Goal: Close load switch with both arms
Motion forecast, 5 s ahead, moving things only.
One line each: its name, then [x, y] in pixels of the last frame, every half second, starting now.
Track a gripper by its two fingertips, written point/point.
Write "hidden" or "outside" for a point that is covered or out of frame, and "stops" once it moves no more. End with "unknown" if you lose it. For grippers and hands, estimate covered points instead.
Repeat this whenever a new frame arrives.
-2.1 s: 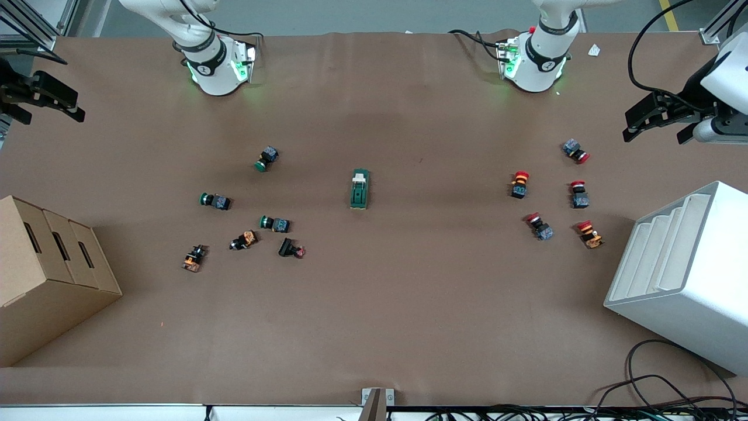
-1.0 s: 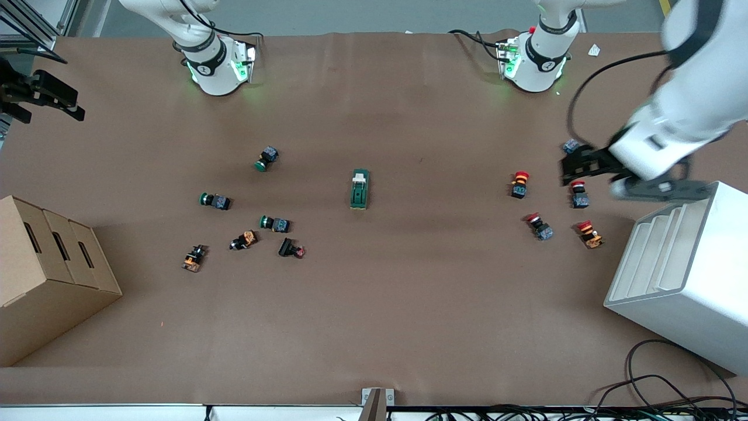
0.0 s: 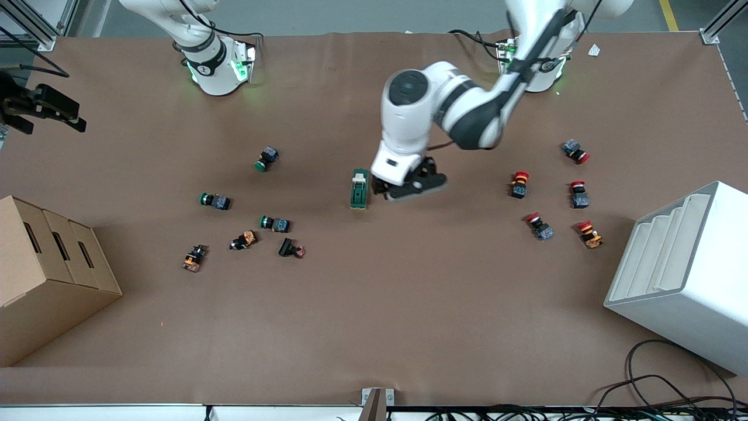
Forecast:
robot's left gripper: [386, 197]/[419, 188] [357, 178]/[387, 168] [348, 171]/[376, 164] [344, 171]/[373, 168] [346, 178]/[375, 179] stops
robot's right gripper: [33, 129]/[83, 127] [47, 146]/[94, 144] [95, 161]/[135, 166] [198, 171]/[230, 185] [280, 177]/[308, 192] [314, 187]/[339, 202] [332, 188]/[356, 202] [347, 183]/[371, 196] [352, 178]/[376, 191] stops

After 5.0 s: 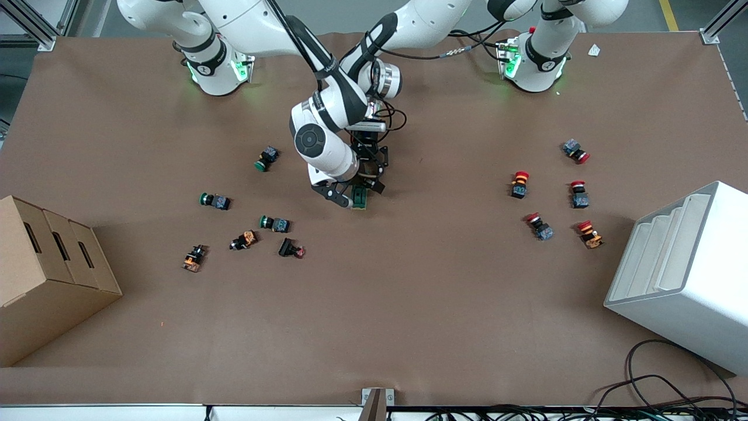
robot's left gripper: [349, 179]/[377, 181] [349, 179]/[377, 181] [349, 179]/[377, 181] [349, 179]/[377, 181] [349, 179]/[377, 181] [349, 179]/[376, 181] [349, 179]/[376, 181] [349, 179]/[376, 181] [349, 179]/[376, 181] [348, 180]/[376, 181] [339, 175]/[366, 169]
robot's right gripper: [355, 177]/[379, 190] [356, 178]/[378, 192] [355, 183]/[377, 200] [356, 186]/[378, 203] [359, 189]/[381, 206] [357, 198]/[379, 215] [355, 203]/[377, 220] [348, 215]/[370, 231] [262, 227]/[291, 237] [135, 222]/[173, 222] [69, 193]/[113, 192]

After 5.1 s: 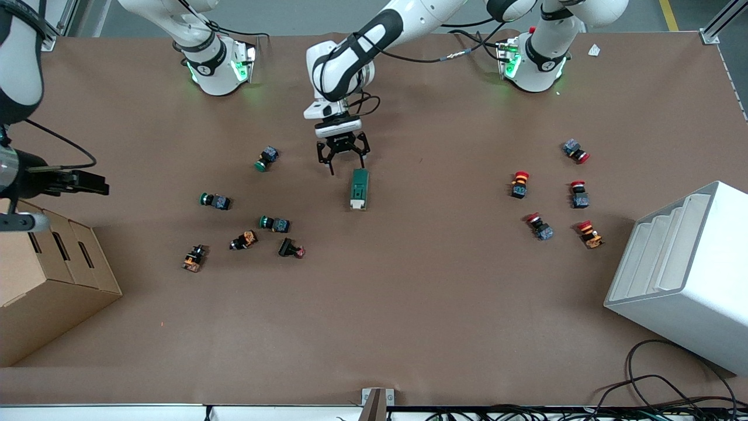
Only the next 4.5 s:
robot's left gripper: [334, 175]/[362, 168] [339, 192]/[369, 179] [394, 217]/[428, 198] [471, 224]/[507, 201] [553, 216]/[592, 195] [622, 192]/[669, 180] [652, 159]/[705, 154] [641, 148]/[694, 146] [628, 143]/[677, 146] [616, 141]/[666, 145]
robot's right gripper: [60, 191]/[105, 190] [36, 185]/[85, 183] [32, 184]/[80, 183] [29, 169]/[77, 168] [21, 148]/[71, 147] [24, 121]/[74, 119] [18, 112]/[70, 111] stops

